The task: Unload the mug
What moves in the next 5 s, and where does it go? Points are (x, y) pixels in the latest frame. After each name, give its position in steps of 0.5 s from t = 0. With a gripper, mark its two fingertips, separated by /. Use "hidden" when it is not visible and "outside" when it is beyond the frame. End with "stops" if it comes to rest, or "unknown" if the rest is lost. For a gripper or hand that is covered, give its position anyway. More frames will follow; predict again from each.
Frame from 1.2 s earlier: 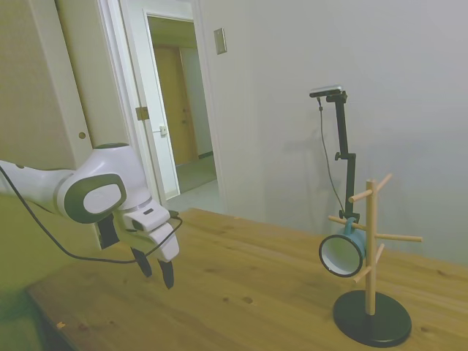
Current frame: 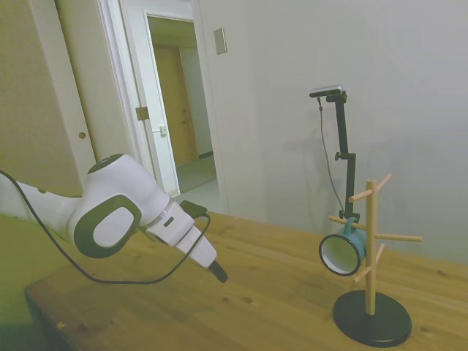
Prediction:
blue enamel mug: (344, 251) (344, 251) (344, 251) (344, 251) (344, 249) (343, 248) (341, 245) (339, 243) (330, 239) (307, 230) (267, 239)
gripper: (223, 278)/(205, 266) (272, 266)/(253, 251) (306, 256)/(285, 241) (329, 249)/(307, 234) (335, 253)/(313, 239) (333, 252)/(316, 241) (328, 248)/(321, 243) (325, 242)/(325, 242) (319, 238)/(319, 238) (297, 228)/(297, 228) (261, 224)/(261, 224)

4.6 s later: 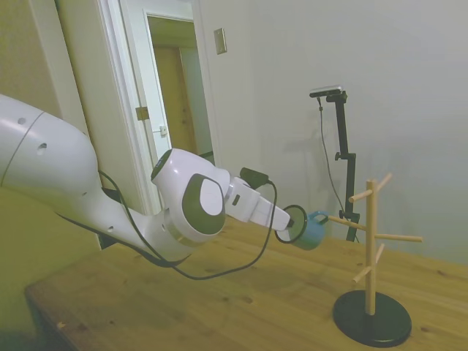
blue enamel mug: (302, 227) (258, 242) (225, 244) (208, 254) (201, 274) (205, 284) (208, 287) stops
gripper: (291, 224)/(291, 224) (249, 233)/(249, 233) (213, 244)/(213, 244) (196, 247)/(196, 247) (191, 270)/(191, 270) (194, 276)/(194, 276) (197, 280)/(197, 280) (197, 282)/(197, 282) (202, 283)/(193, 279) (203, 276)/(187, 269) (189, 264)/(167, 257)

